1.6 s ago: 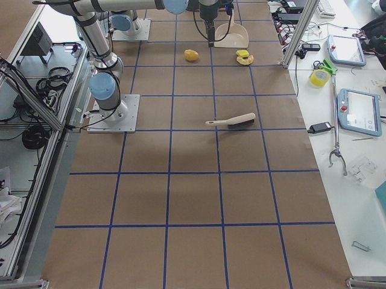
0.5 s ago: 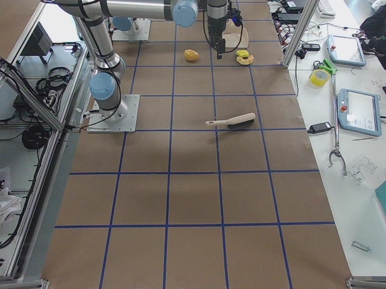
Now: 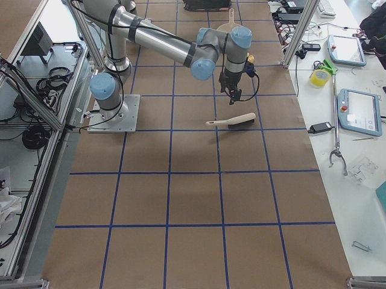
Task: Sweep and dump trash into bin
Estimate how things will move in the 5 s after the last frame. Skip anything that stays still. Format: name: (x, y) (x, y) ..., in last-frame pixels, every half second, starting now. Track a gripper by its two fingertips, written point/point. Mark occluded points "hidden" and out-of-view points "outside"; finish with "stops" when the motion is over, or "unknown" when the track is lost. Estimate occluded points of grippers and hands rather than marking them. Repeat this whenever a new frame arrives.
beige hand brush: (235, 121) (235, 121) (235, 121) (235, 117) (235, 112) (236, 108) (237, 96) (239, 82) (241, 76) (242, 70) (242, 66)
robot's left gripper: outside outside (217, 1)/(228, 4) (223, 7)/(235, 10) (228, 14)/(239, 16) (228, 16)/(239, 18) (228, 16)/(238, 18) (230, 17)/(234, 18) (231, 15)/(235, 16) (231, 13)/(235, 13) (230, 12)/(234, 12)
robot's right gripper: (222, 92)/(231, 104) (217, 115)/(224, 126) (211, 119)/(217, 129) (212, 124)/(215, 129) (213, 124)/(215, 127) (214, 111)/(215, 115) (215, 93)/(216, 96) (218, 80)/(219, 83) (224, 72)/(224, 74) (224, 66)/(224, 69) (223, 64)/(223, 66)

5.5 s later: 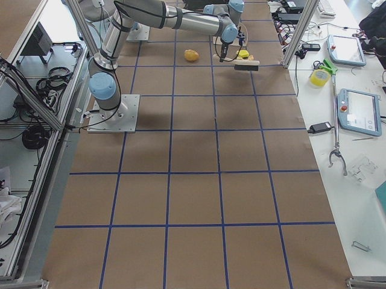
beige hand brush: (240, 63) (239, 60) (237, 56) (236, 52) (233, 48) (230, 44) (228, 40) (228, 36) (224, 35) (215, 40) (205, 44)
beige dustpan: (231, 34) (231, 34) (231, 34) (231, 33) (231, 33) (231, 33) (231, 33) (231, 33) (230, 32) (226, 32) (222, 31)
yellow sponge piece: (243, 54) (243, 51) (243, 48) (242, 46) (242, 42) (242, 39) (240, 35) (236, 32) (232, 30) (228, 30) (224, 30)
curved bread piece: (246, 60) (245, 56) (244, 53) (242, 49) (242, 46) (242, 43) hidden hidden hidden hidden (225, 36)
robot's right gripper: (221, 60)/(221, 62) (220, 56)/(220, 58) (219, 54)/(219, 57) (217, 50)/(217, 52) (214, 45)/(214, 47) (211, 41)/(211, 43) (209, 37)/(209, 40) (209, 32)/(209, 35) (210, 31)/(210, 33) (204, 33)/(203, 35) (186, 41)/(185, 43)

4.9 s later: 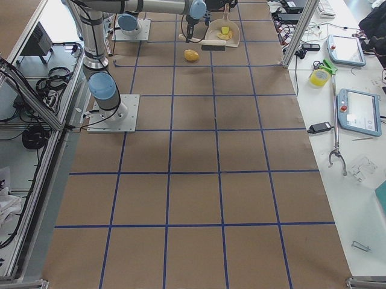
beige hand brush: (206, 44) (200, 47) (193, 51) (187, 54) (184, 56) (181, 57) (182, 58) (183, 58) (188, 55) (193, 51) (198, 46)
beige dustpan: (223, 31) (215, 32) (207, 33) (200, 34) (202, 33) (205, 33) stops
orange-brown potato-like lump: (191, 55) (191, 55) (191, 55) (191, 55) (191, 55) (191, 55) (191, 55) (191, 55) (193, 51) (197, 45) (200, 38)
yellow sponge piece: (225, 30) (217, 31) (209, 32) (202, 32) (204, 32) (206, 32) stops
curved bread piece: (226, 36) (218, 37) (210, 38) (202, 39) (204, 38) (206, 38) (207, 38) stops
robot's left gripper: (224, 12)/(229, 13) (214, 12)/(219, 13) (205, 12)/(210, 13) (199, 15)/(204, 15) (200, 14)/(205, 14) stops
robot's right gripper: (188, 40)/(188, 42) (173, 44)/(173, 47) (169, 47)/(168, 50) (166, 47)/(165, 50) (163, 49)/(162, 51) (161, 50)/(160, 52) (162, 50)/(161, 52) (165, 51)/(164, 53) (169, 48)/(168, 50) (175, 43)/(174, 46) (180, 39)/(179, 41)

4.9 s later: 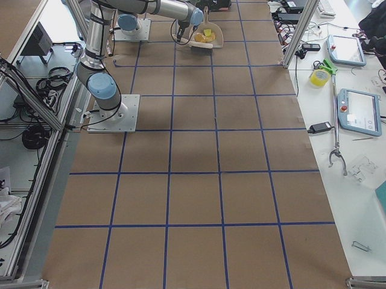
beige hand brush: (197, 46) (200, 44) (202, 42) (203, 43) (204, 43) (208, 47) (213, 57) (218, 70) (228, 84) (235, 99) (235, 112)
beige dustpan: (206, 33) (206, 33) (207, 33) (208, 33) (209, 33) (212, 31) (216, 21) (221, 10) (219, 3) (216, 1) hidden
orange-brown potato-like lump: (200, 38) (200, 36) (201, 36) (201, 36) (202, 36) (204, 35) (207, 25) (210, 12) (209, 4) (207, 1) hidden
curved bread piece: (209, 38) (211, 37) (212, 37) (213, 37) (213, 37) (217, 36) hidden hidden hidden (221, 1) hidden
robot's left gripper: (203, 14)/(208, 15) (204, 14)/(208, 14) (205, 14)/(209, 14) (205, 14)/(210, 14) (206, 14)/(210, 14) (208, 13)/(213, 13) (212, 10)/(217, 10) (214, 2)/(219, 1) outside outside outside
robot's right gripper: (180, 39)/(179, 42) (182, 37)/(181, 39) (184, 37)/(183, 39) (184, 38)/(183, 40) (185, 39)/(184, 41) (188, 42)/(188, 44) (193, 51)/(193, 53) (195, 63)/(195, 66) (206, 80)/(206, 83) (216, 102)/(217, 106) (214, 115)/(214, 119)

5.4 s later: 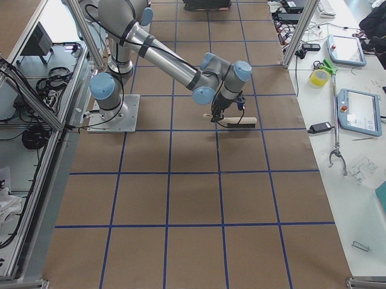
robot's right gripper: (212, 118)/(212, 122) (210, 121)/(210, 125) (210, 122)/(211, 125) (215, 121)/(216, 131) (217, 117)/(218, 130) (221, 99)/(222, 112) (217, 65)/(220, 78) (212, 35)/(215, 45) (211, 27)/(213, 38) stops

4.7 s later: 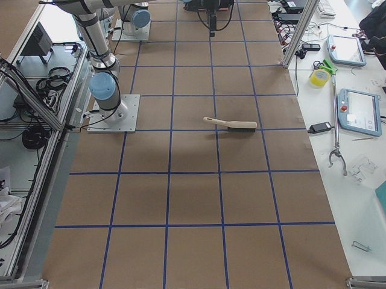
beige dustpan: hidden hidden hidden hidden hidden hidden (216, 6) (225, 17) (229, 24) (232, 28) (234, 31)
robot's left gripper: outside outside outside outside outside outside outside outside (231, 8)/(235, 8) (232, 14)/(237, 14) (232, 15)/(237, 15)

